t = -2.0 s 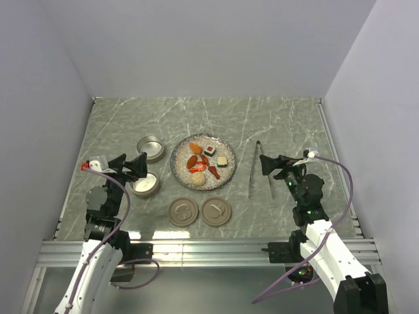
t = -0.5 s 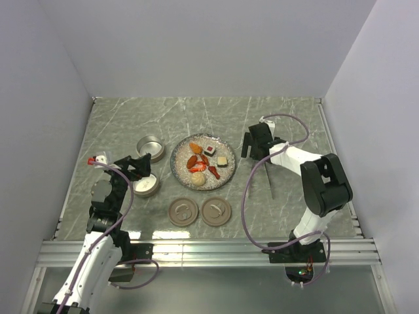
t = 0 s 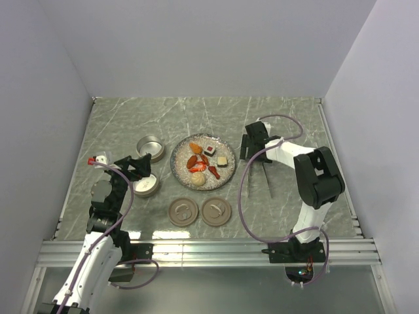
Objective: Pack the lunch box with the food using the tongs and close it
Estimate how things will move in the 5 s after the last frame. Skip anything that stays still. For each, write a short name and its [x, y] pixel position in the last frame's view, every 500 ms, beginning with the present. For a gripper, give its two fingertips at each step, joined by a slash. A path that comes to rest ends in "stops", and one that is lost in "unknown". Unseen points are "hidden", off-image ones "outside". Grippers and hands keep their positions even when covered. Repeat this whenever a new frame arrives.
metal tongs: [260, 169] [258, 173] [257, 154] [246, 146] [231, 144] [227, 143] [226, 142] [221, 140] [209, 136] [194, 132] [169, 127]
yellow-topped sushi piece: [222, 162] [222, 162] [222, 162] [222, 162] [222, 162] [222, 162] [222, 162] [217, 160] [205, 155] [190, 151] [165, 146]
robot's left gripper: [130, 156]/[149, 154] [130, 156]/[149, 154] [130, 156]/[148, 154] [129, 156]/[148, 154] [129, 156]/[148, 153] [130, 156]/[148, 153] [129, 156]/[148, 153] [129, 156]/[148, 153] [129, 156]/[147, 153] [123, 162]/[141, 155] [122, 162]/[140, 156]
robot's right gripper: [245, 158]/[263, 160] [253, 160]/[262, 161] [256, 145]/[266, 147] [243, 139]/[254, 138] [228, 138]/[238, 137] [222, 136]/[233, 134] [219, 137]/[231, 136] [223, 135]/[231, 134] [215, 133]/[223, 132] [188, 124]/[196, 122] [162, 121]/[169, 118]

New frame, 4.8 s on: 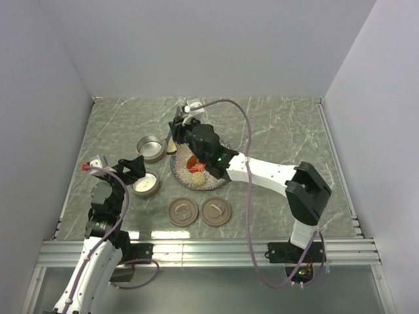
metal tongs: [175, 130] [159, 122] [155, 121] [166, 123] [190, 135] [202, 150] [204, 157] [202, 159] [200, 159] [179, 154] [158, 154]
yellow-topped sushi piece: [172, 148] [155, 141] [151, 149] [150, 153] stops
round beige bun: [198, 179] [198, 179] [198, 179] [198, 179] [198, 179] [198, 179] [198, 179] [198, 179] [198, 179] [176, 174] [154, 175]
robot's right gripper: [170, 123]/[177, 120] [153, 116]/[160, 113] [145, 116]/[155, 112] [156, 122]/[166, 118] [188, 126]/[199, 123] [194, 144]/[205, 141] [199, 147]/[211, 144] [196, 151]/[207, 148] [197, 152]/[201, 150] [175, 141]/[179, 139] [152, 148]/[156, 146]

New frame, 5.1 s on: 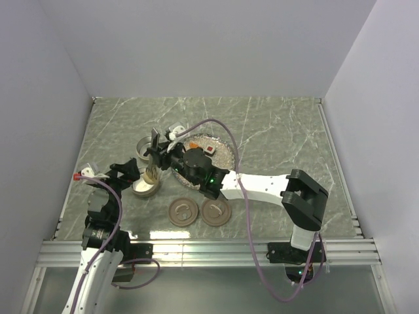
metal tongs: [154, 156] [147, 157] [151, 155] [185, 147] [215, 145] [213, 148] [197, 148] [181, 147] [162, 150] [149, 154] [158, 152]
round beige bun: [150, 177] [146, 183] stops
dark red drumstick: hidden hidden [213, 172] hidden [213, 172] [211, 172] [196, 170] [182, 169] [161, 170] [150, 174] [150, 175]
robot's left gripper: [115, 168]/[133, 158] [115, 169]/[132, 159] [115, 169]/[133, 159] [120, 164]/[137, 157] [124, 161]/[141, 155] [124, 160]/[142, 155] [124, 160]/[142, 155] [122, 163]/[140, 157] [120, 167]/[138, 161] stops
robot's right gripper: [148, 148]/[152, 146] [137, 151]/[145, 145] [140, 148]/[149, 142] [178, 142]/[188, 137] [209, 137]/[220, 135] [210, 141]/[219, 139] [211, 141]/[216, 140] [177, 132]/[182, 129] [154, 145]/[158, 142] [139, 146]/[144, 143] [137, 150]/[146, 143]

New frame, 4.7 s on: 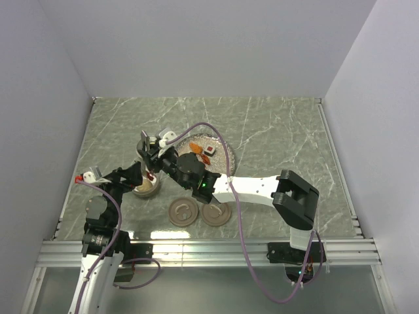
metal tongs: [146, 156] [168, 149] [192, 141] [207, 137] [207, 137] [208, 136] [198, 137] [172, 145] [149, 152] [149, 152] [182, 141]
small brown meat piece: [205, 159] hidden hidden [205, 159] [205, 159] [207, 159] [198, 159] [173, 166] [154, 175] [151, 179] [151, 179]
robot's right gripper: [138, 150]/[145, 145] [147, 151]/[156, 144] [193, 134]/[203, 130] [200, 131]/[209, 128] [202, 129]/[210, 127] [201, 128]/[207, 127] [198, 126]/[203, 124] [161, 145]/[165, 142] [141, 147]/[145, 144] [135, 150]/[144, 142] [168, 143]/[178, 137]

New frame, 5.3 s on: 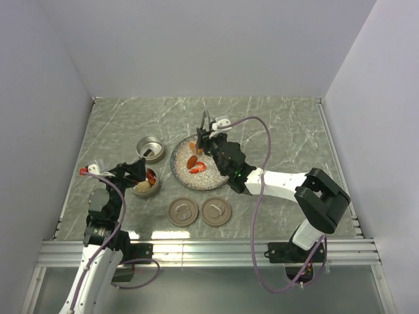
metal tongs: [204, 133] [206, 129] [209, 129] [210, 129] [198, 131] [174, 121] [153, 122] [148, 122] [152, 121] [179, 130] [197, 130]
red-centred sushi roll: hidden [209, 150] [209, 150] [209, 150] [198, 151] [172, 141] [152, 143] stops
robot's right gripper: [197, 128]/[208, 125] [200, 122]/[212, 120] [205, 120]/[217, 118] [207, 121]/[213, 120] [198, 123]/[205, 121] [167, 112]/[175, 110] [147, 115]/[153, 112] [140, 115]/[149, 111] [142, 117]/[153, 112] [173, 122]/[184, 118] [193, 125]/[205, 122]

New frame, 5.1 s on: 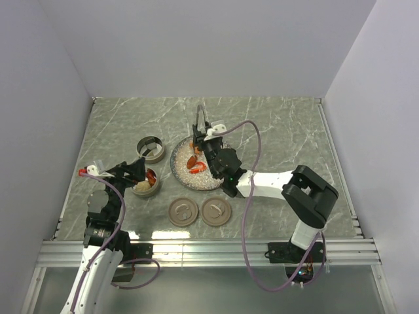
metal tongs: [200, 130] [195, 126] [196, 126] [198, 127] [190, 129] [167, 133] [150, 131] [146, 129] [144, 128] [146, 129] [162, 133]
orange fried piece: [195, 148] [195, 148] [197, 148] [198, 147] [191, 146] [168, 150] [153, 148] stops
robot's right gripper: [194, 124]/[205, 121] [189, 116]/[200, 114] [190, 120]/[199, 118] [194, 121]/[200, 119] [186, 123]/[193, 121] [165, 133]/[171, 130] [145, 126]/[151, 123] [138, 123]/[143, 119] [136, 125]/[144, 119] [137, 125]/[146, 119] [167, 127]/[177, 121]

